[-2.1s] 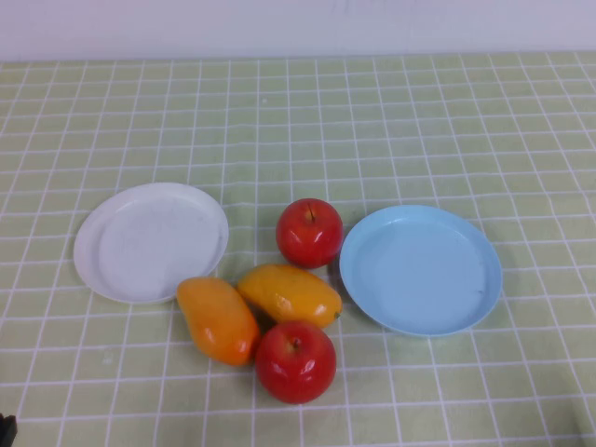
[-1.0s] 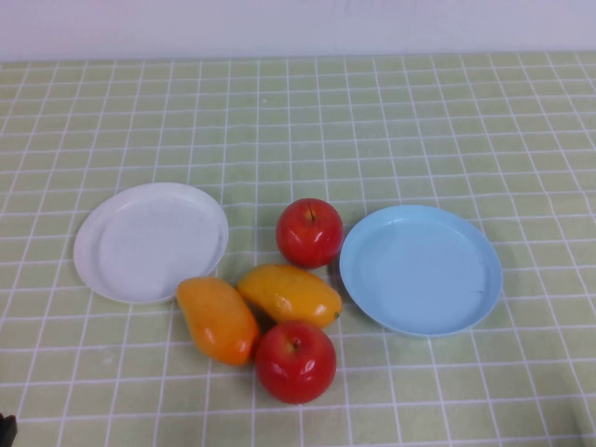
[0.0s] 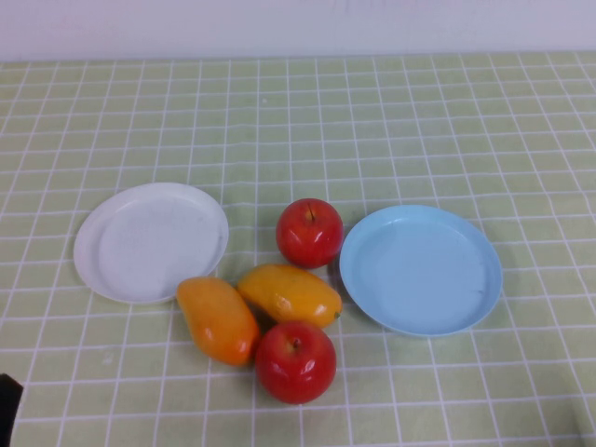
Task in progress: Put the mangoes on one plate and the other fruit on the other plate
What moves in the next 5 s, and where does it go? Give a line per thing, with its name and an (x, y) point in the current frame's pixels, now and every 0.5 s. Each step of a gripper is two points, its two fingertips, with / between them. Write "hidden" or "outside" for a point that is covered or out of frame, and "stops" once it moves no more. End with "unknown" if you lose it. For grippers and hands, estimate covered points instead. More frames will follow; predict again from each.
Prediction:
large red apple: (295, 361) (295, 361) (295, 361) (295, 361) (295, 361) (295, 361) (295, 361) (295, 361) (298, 347) (302, 328) (306, 310)
robot's left gripper: (3, 392)/(3, 392) (11, 390)/(11, 390) (90, 374)/(90, 374) (147, 324)/(147, 324) (269, 354)/(269, 354) (265, 323)/(302, 373) (270, 320)/(310, 378) (277, 302)/(312, 362) (285, 320)/(317, 378) (286, 328)/(315, 377) (282, 297)/(314, 348)

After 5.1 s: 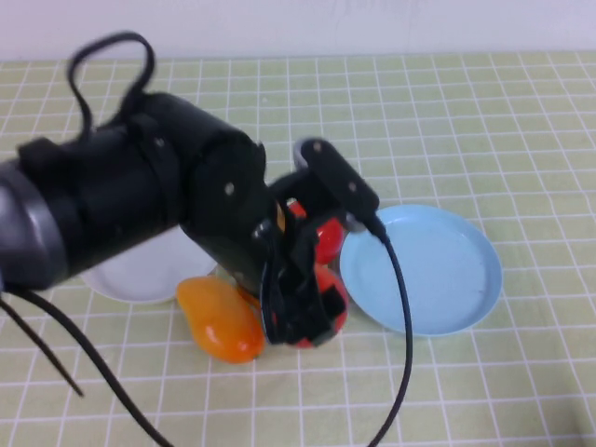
large red apple: (307, 306) (220, 278) (133, 249) (144, 254) (163, 259) (158, 261) stops
red apple: (309, 233) (309, 233) (309, 233) (309, 233) (309, 233) (309, 233) (309, 233) (310, 230) (301, 213) (242, 155) (165, 180)
robot's left gripper: (285, 272)/(320, 322) (142, 199)/(186, 228) (109, 228)/(153, 249) (80, 180)/(140, 200) (230, 165)/(284, 192) (276, 195)/(325, 220) (290, 201)/(337, 227) (295, 202)/(340, 227) (296, 199)/(334, 222) (213, 121)/(253, 148) (152, 151)/(195, 173)

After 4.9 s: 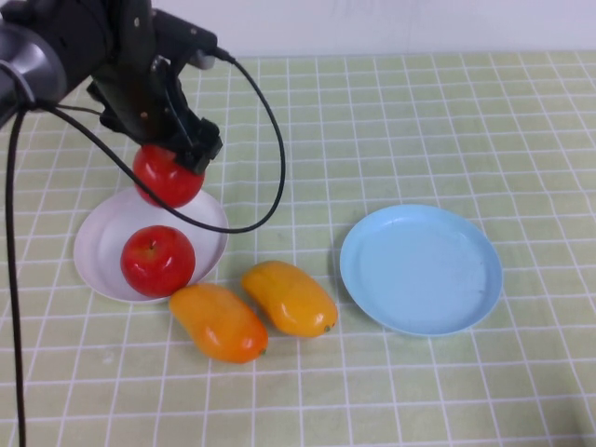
red apple: (169, 173) (152, 205) (162, 210) stops
robot's left gripper: (154, 142)/(197, 165) (138, 174)/(181, 196) (129, 166)/(183, 187) (137, 135)/(143, 137) (86, 247)/(87, 247) (37, 340)/(37, 340) (29, 310)/(30, 310) outside outside stops

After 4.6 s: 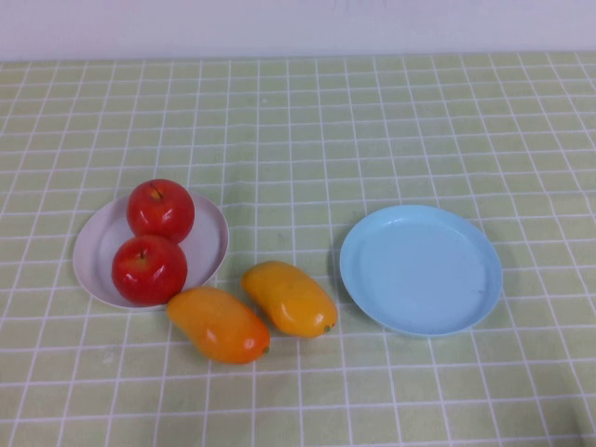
yellow mango: (290, 299) (290, 299) (290, 299) (290, 299) (290, 299) (290, 299) (290, 299) (302, 291) (336, 276) (375, 260) (396, 263)
robot's right gripper: outside outside outside outside outside (388, 306)/(407, 289) (273, 281)/(306, 238) (276, 298)/(308, 258) (284, 304)/(313, 269) (346, 239)/(394, 221) (365, 264)/(412, 250)

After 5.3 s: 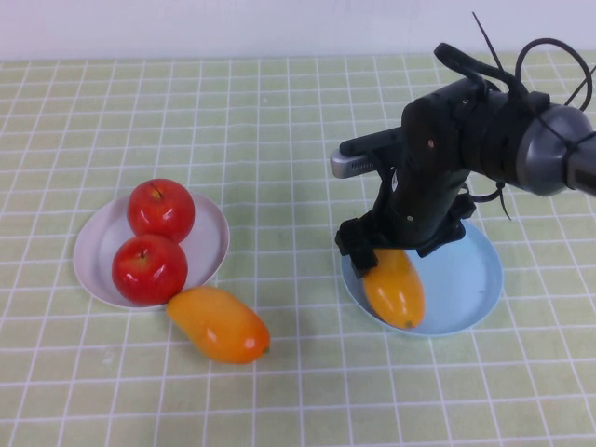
yellow mango: (391, 281) (394, 278) (391, 283) (387, 287) (386, 288) (386, 288) (385, 289) (385, 296) (393, 306) (402, 309) (407, 311)
orange mango: (218, 324) (218, 324) (220, 323) (221, 322) (264, 266) (336, 221) (399, 223) (404, 241) (406, 251) (408, 256) (408, 260)
robot's right gripper: (360, 268)/(417, 251) (305, 263)/(354, 224) (200, 336)/(241, 285) (201, 350)/(238, 301) (207, 334)/(239, 294) (320, 225)/(367, 204) (379, 233)/(426, 216) (375, 254)/(419, 238) (380, 266)/(428, 249) (392, 246)/(449, 223) (507, 262)/(510, 261)

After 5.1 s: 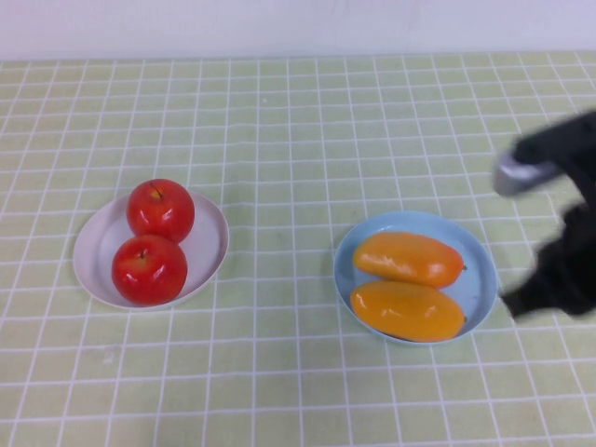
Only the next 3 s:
robot's right gripper: (536, 287)/(538, 286) outside outside outside outside outside outside

